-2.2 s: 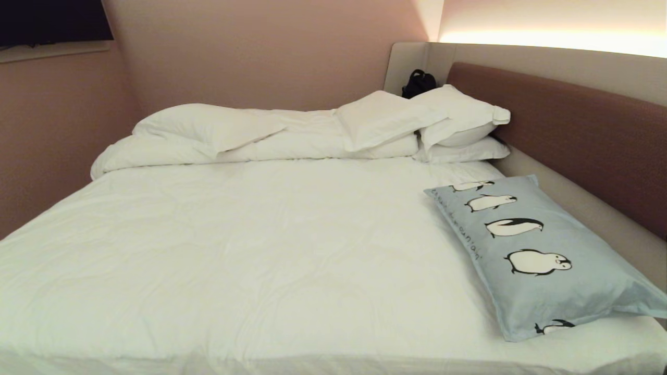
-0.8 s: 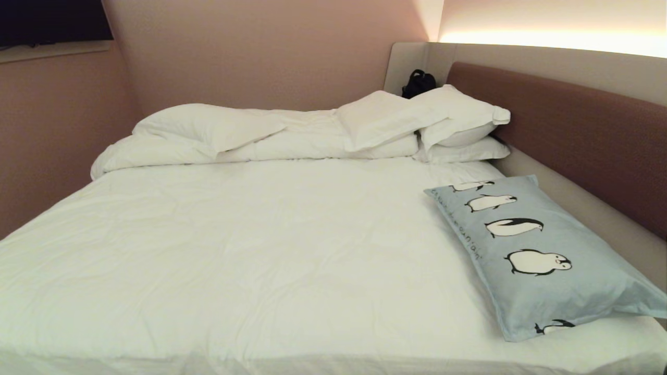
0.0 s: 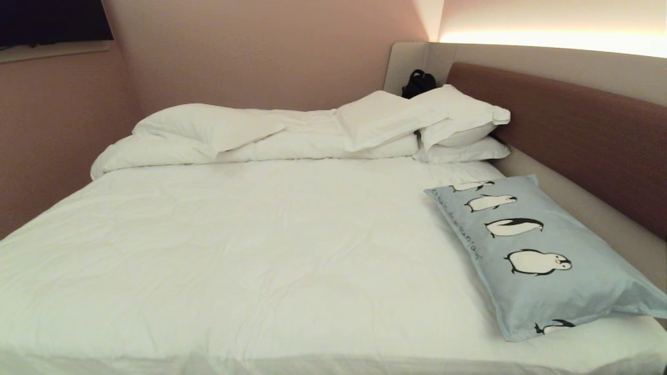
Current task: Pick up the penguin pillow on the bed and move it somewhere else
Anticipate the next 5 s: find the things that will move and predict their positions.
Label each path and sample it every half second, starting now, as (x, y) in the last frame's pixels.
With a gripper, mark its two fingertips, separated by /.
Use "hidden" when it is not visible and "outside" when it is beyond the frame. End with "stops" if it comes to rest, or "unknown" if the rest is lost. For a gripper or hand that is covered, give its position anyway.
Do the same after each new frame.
robot's right gripper: outside outside outside outside outside (596, 205)/(596, 205) (591, 186)/(591, 186) (601, 196)/(601, 196) (594, 206)/(594, 206) (586, 208)/(595, 212) (578, 205)/(602, 216)

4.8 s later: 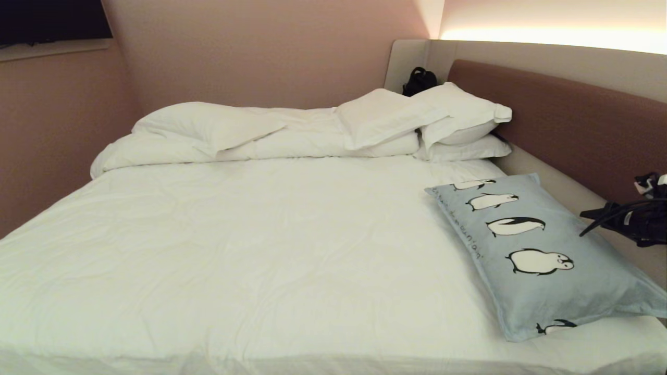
blue penguin pillow: (535, 255) (535, 255) (535, 255) (534, 256) (533, 257) (534, 255) (538, 251) (546, 244) (561, 233) (576, 222) (587, 211)
robot's right gripper: (578, 207)/(599, 216) (577, 208)/(603, 222) (571, 213)/(596, 229) (564, 220)/(584, 237) (554, 220)/(573, 238) (551, 219)/(561, 231) (557, 215)/(558, 215) (567, 195)/(567, 195) (589, 161)/(589, 161) (611, 134)/(611, 135) (626, 115)/(626, 115)

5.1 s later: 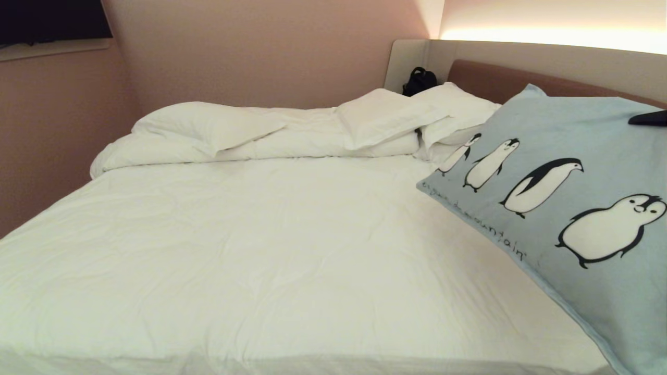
blue penguin pillow: (588, 209) (590, 207) (587, 209) (584, 210) (582, 213) (580, 213) (580, 213) (578, 213) (574, 213) (560, 214) (536, 208)
robot's right gripper: (627, 114)/(627, 114) (630, 110)/(630, 111) (626, 112)/(626, 113) (617, 114)/(617, 114) (606, 113)/(606, 114) (605, 113)/(605, 114) (605, 112)/(605, 113) (601, 113)/(601, 113) (593, 112)/(593, 113) (565, 112)/(566, 113) (534, 107)/(534, 107)

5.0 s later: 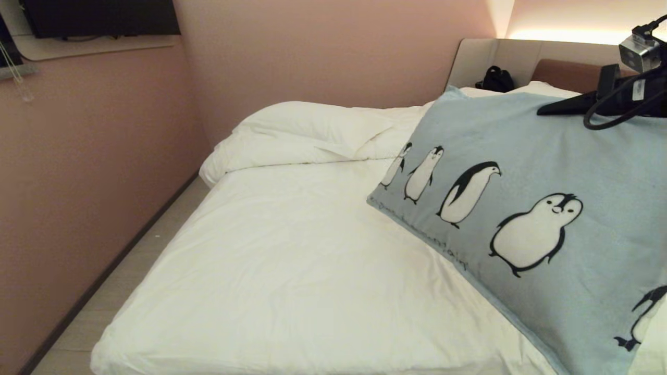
blue penguin pillow: (536, 208) (509, 203) (485, 202) (467, 214) (445, 214) (421, 215) (405, 219) (396, 226) (396, 233) (403, 240) (415, 249)
robot's right gripper: (534, 107)/(534, 107) (500, 100)/(500, 100) (475, 107)/(475, 107) (457, 128)/(457, 128) (438, 135)/(438, 135) (416, 136)/(416, 136) (406, 151)/(407, 151) (402, 160)/(402, 160) (401, 168)/(401, 169) (400, 163)/(410, 168) (424, 133)/(446, 146)

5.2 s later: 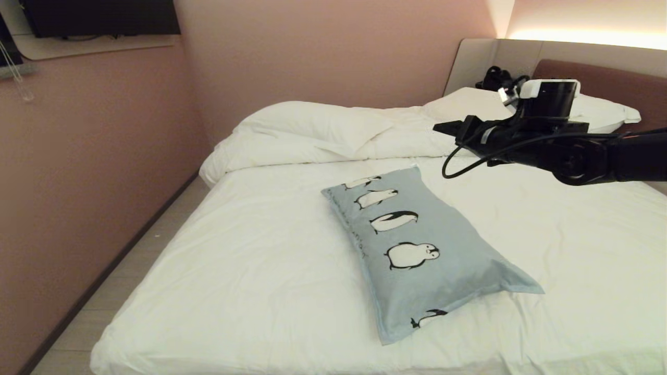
robot's right gripper: (433, 123)/(455, 137) (472, 106)/(472, 106) (520, 73)/(520, 73) (605, 118)/(605, 118) outside (641, 299)/(641, 299) outside outside outside outside outside

